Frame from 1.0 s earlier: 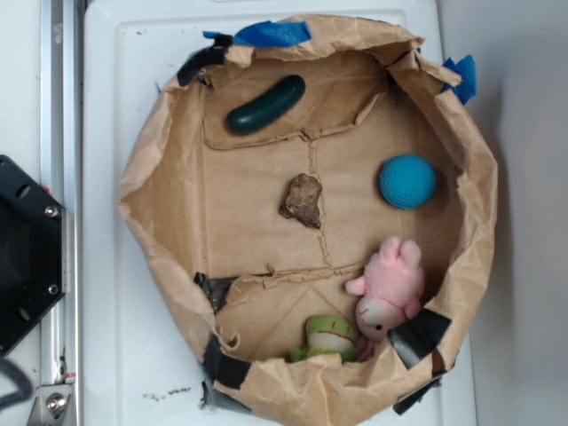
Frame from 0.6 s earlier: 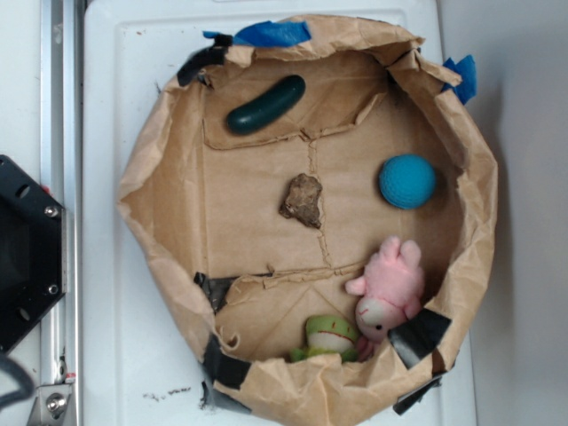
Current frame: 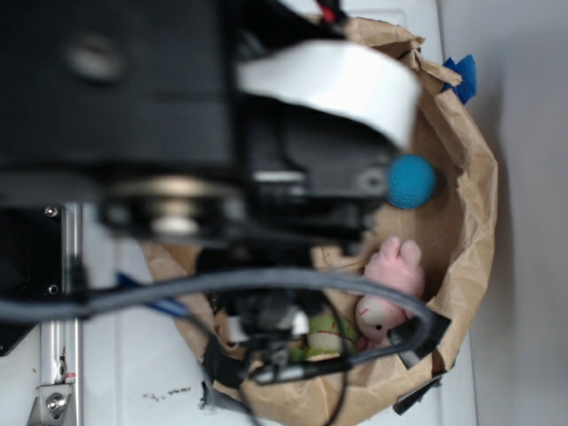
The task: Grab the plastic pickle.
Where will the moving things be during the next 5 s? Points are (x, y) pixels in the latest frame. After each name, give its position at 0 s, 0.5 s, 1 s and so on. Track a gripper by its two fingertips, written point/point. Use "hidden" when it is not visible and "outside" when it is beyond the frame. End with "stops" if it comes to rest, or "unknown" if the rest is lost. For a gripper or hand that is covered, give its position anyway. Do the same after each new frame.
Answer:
blue ball: (406, 181) (406, 181) (406, 181) (406, 181) (406, 181) (406, 181) (404, 181) (393, 182) (376, 183) (359, 184) (369, 183)
robot gripper: (266, 257)/(266, 151) (286, 214)/(270, 121) (287, 191)/(269, 105) (288, 172)/(268, 92) (284, 169)/(266, 93) (285, 168)/(269, 94) (283, 154)/(270, 83) (284, 147)/(273, 77) (286, 145)/(276, 75) (288, 142)/(279, 73) (282, 147)/(275, 76)

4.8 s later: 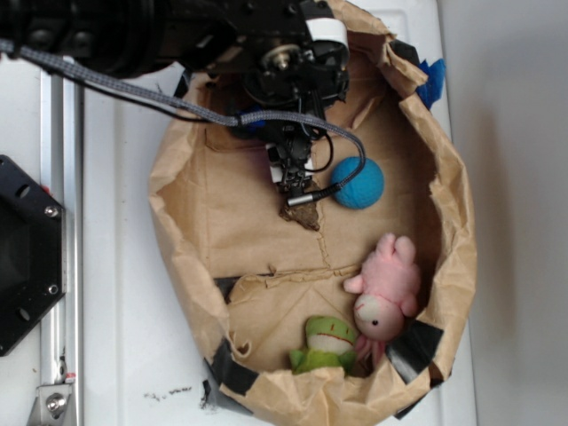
blue ball: (357, 182) (387, 185) (404, 190) (404, 197) (402, 190) (399, 179) (398, 168) (400, 158) (401, 155) (400, 154) (392, 170)
brown rock: (301, 203) (307, 201) (311, 200) (311, 200) (311, 200) (311, 200) (311, 200) (311, 200) (313, 203) (317, 204) (319, 207)
robot gripper: (288, 142)/(279, 73) (273, 155)/(270, 81) (268, 156)/(266, 81) (275, 138)/(271, 70) (272, 136)/(270, 69) (266, 138)/(269, 70) (261, 141)/(268, 73) (266, 148)/(272, 81) (270, 156)/(276, 88) (277, 158)/(282, 89) (280, 154)/(283, 86)

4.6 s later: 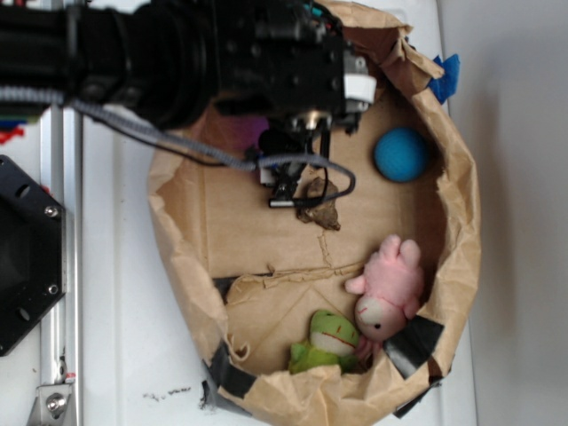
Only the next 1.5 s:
blue ball: (400, 154) (390, 174) (379, 193) (369, 213)
brown rock: (318, 203) (319, 207) (320, 212) (321, 216)
robot gripper: (279, 158)/(283, 89) (281, 154)/(283, 85) (283, 149)/(284, 82) (285, 145)/(284, 79)

